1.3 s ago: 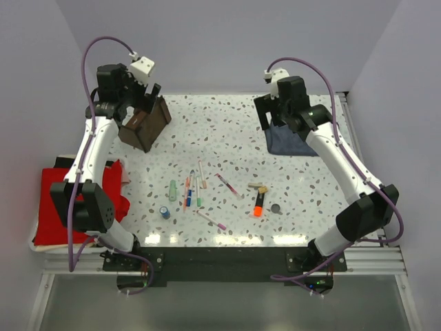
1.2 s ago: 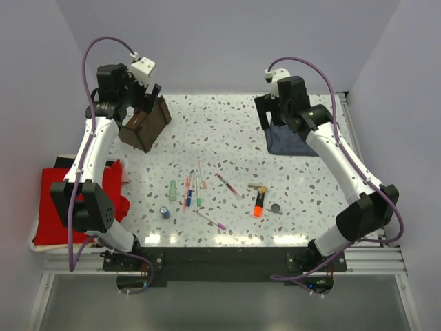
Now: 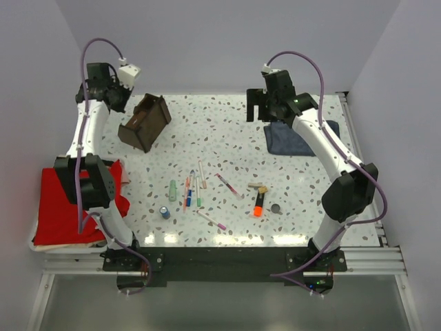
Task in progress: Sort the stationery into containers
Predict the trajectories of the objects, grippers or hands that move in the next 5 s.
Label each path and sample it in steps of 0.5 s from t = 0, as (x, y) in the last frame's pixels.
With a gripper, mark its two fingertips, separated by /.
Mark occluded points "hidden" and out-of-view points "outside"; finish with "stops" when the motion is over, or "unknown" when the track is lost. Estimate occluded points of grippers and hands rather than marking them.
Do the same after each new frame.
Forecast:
brown wooden desk organizer: (145, 123) (150, 127) (154, 130) (160, 133) (167, 132) (167, 132) (167, 132) (168, 132) (182, 131) (212, 132) (223, 133)
robot's left gripper: (125, 104)/(125, 104) (117, 116)/(117, 116) (134, 125)/(134, 125) (160, 129)/(160, 129) (149, 111)/(160, 119) (135, 105)/(146, 111) (137, 103)/(145, 107) (147, 109)/(151, 111) (160, 110)/(161, 111) (197, 116)/(199, 117) (201, 118)/(202, 118)
robot's right gripper: (249, 117)/(272, 116) (243, 122)/(265, 122) (239, 124)/(260, 123) (209, 123)/(228, 121) (191, 126)/(205, 121) (188, 128)/(203, 125) (191, 131)/(206, 127) (192, 131)/(208, 127) (215, 117)/(232, 115) (243, 116)/(262, 116) (249, 122)/(269, 121)

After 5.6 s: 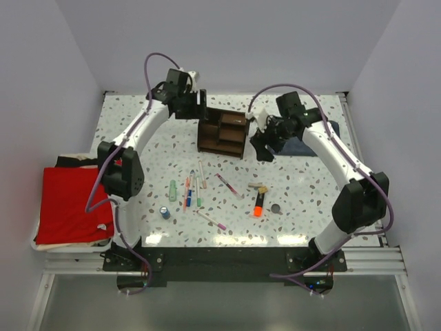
orange and black highlighter: (259, 204) (259, 204) (260, 205) (258, 201) (242, 180) (227, 160) (212, 124) (205, 103) (206, 111) (208, 119) (208, 123)
small yellow eraser: (263, 190) hidden hidden hidden hidden hidden (232, 164) (232, 164) (232, 164) (232, 164) hidden
robot's left gripper: (192, 117)/(208, 117) (164, 115)/(181, 116) (152, 119)/(170, 120) (145, 119)/(164, 119) (143, 119)/(162, 118) (150, 118)/(167, 118) (153, 117)/(169, 117) (155, 113)/(171, 114) (155, 113)/(171, 114) (154, 114)/(170, 116) (142, 112)/(161, 115)
robot's right gripper: (257, 159)/(265, 144) (270, 205)/(256, 190) (263, 205)/(252, 198) (263, 206)/(253, 202) (260, 206)/(254, 203) (222, 169)/(219, 162) (207, 126)/(209, 122) (200, 100)/(204, 96) (200, 109)/(204, 105) (206, 118)/(214, 110) (212, 173)/(216, 166)

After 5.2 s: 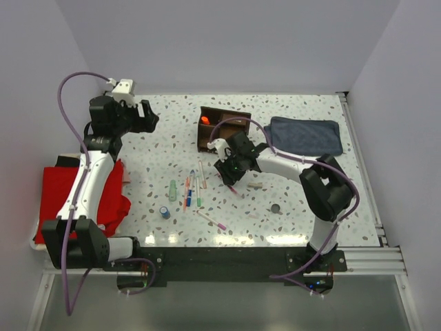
pink pen with clear cap: (229, 185) (230, 185) (232, 184) (230, 187) (222, 150) (210, 114) (210, 101) (208, 107) (206, 115) stops
robot's left gripper: (138, 115)/(158, 117) (136, 120)/(155, 122) (138, 122)/(157, 124) (142, 124)/(160, 125) (143, 121)/(160, 122) (145, 117)/(162, 118) (146, 114)/(163, 116) (148, 116)/(165, 118) (148, 118)/(165, 121) (132, 115)/(153, 116) (127, 131)/(147, 131)
robot's right gripper: (224, 183)/(229, 177) (221, 179)/(225, 174) (219, 178)/(219, 178) (217, 181)/(217, 181) (200, 148)/(200, 148) (200, 99)/(201, 99) (206, 87)/(206, 86) (204, 93)/(204, 92) (202, 100)/(208, 95) (197, 146)/(202, 141) (204, 179)/(207, 178)

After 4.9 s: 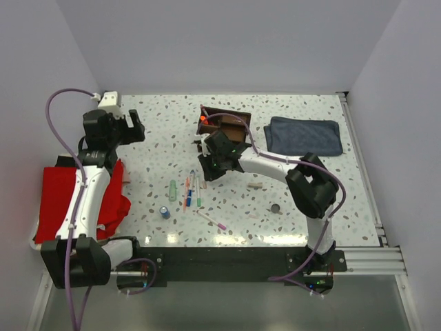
white marker with purple cap: (212, 220) (212, 220) (212, 220) (212, 220) (212, 220) (212, 220) (213, 207) (213, 179) (214, 151) (213, 121) (213, 106)
robot's left gripper: (121, 129)/(143, 127) (170, 135)/(174, 153) (193, 163)/(193, 179) (217, 196)/(214, 205) (220, 208)/(217, 216) (222, 216)/(219, 224) (225, 219)/(224, 224) (234, 215)/(233, 216) (232, 172)/(232, 172) (217, 93)/(217, 93) (220, 85)/(220, 85)
robot's right gripper: (206, 179)/(208, 177) (218, 175)/(224, 170) (235, 200)/(240, 191) (276, 162)/(287, 157) (282, 156)/(293, 152) (281, 159)/(292, 155) (282, 160)/(293, 156) (282, 161)/(293, 156) (284, 151)/(295, 147) (283, 138)/(295, 133) (279, 131)/(290, 126)

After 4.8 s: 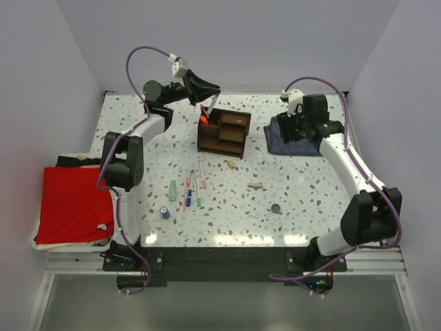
white marker with purple cap: (212, 104) (213, 108) (216, 114) (217, 118) (217, 119) (217, 119) (217, 119) (217, 119) (217, 119) hidden (217, 119)
white marker with tan cap: (203, 174) (203, 174) (203, 174) (203, 174) (203, 174) (203, 174) (203, 174) (203, 174) (214, 177) (231, 140) (220, 110)
robot's left gripper: (220, 88)/(220, 88) (219, 92)/(219, 92) (215, 96)/(215, 99) (193, 89)/(195, 97) (187, 139)/(185, 148) (203, 161)/(197, 167) (207, 170)/(202, 173) (206, 174)/(202, 176) (213, 180)/(210, 181) (235, 143)/(233, 146) (218, 98)/(219, 100)
robot's right gripper: (281, 135)/(292, 130) (279, 132)/(289, 126) (271, 134)/(281, 128) (269, 132)/(280, 126) (267, 140)/(276, 133) (269, 152)/(278, 144) stops

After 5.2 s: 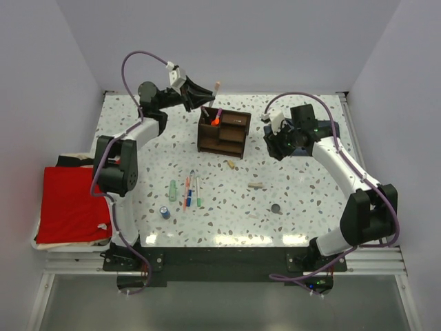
white marker with tan cap: (214, 95) (214, 106) (214, 110) (213, 114) stops
white marker with green cap: (198, 192) (198, 192) (198, 192) (198, 192) (198, 192) (198, 192) (198, 192) hidden (218, 159) (218, 94) (218, 93)
robot's left gripper: (214, 94)/(215, 96) (214, 106)/(214, 107) (214, 110)/(215, 113) (210, 100)/(213, 108) (199, 139)/(195, 152) (204, 185)/(196, 192) (202, 190)/(195, 195) (201, 193)/(199, 194) (238, 156)/(236, 157) (219, 90)/(220, 92) (217, 95)/(217, 96)
robot's right gripper: (270, 154)/(278, 146) (270, 156)/(278, 148) (269, 156)/(276, 148) (268, 154)/(275, 146) (266, 154)/(274, 145) (269, 163)/(277, 154) (269, 165)/(277, 156) (269, 166)/(277, 156) (270, 166)/(277, 157) (269, 163)/(277, 154) (269, 161)/(277, 152)

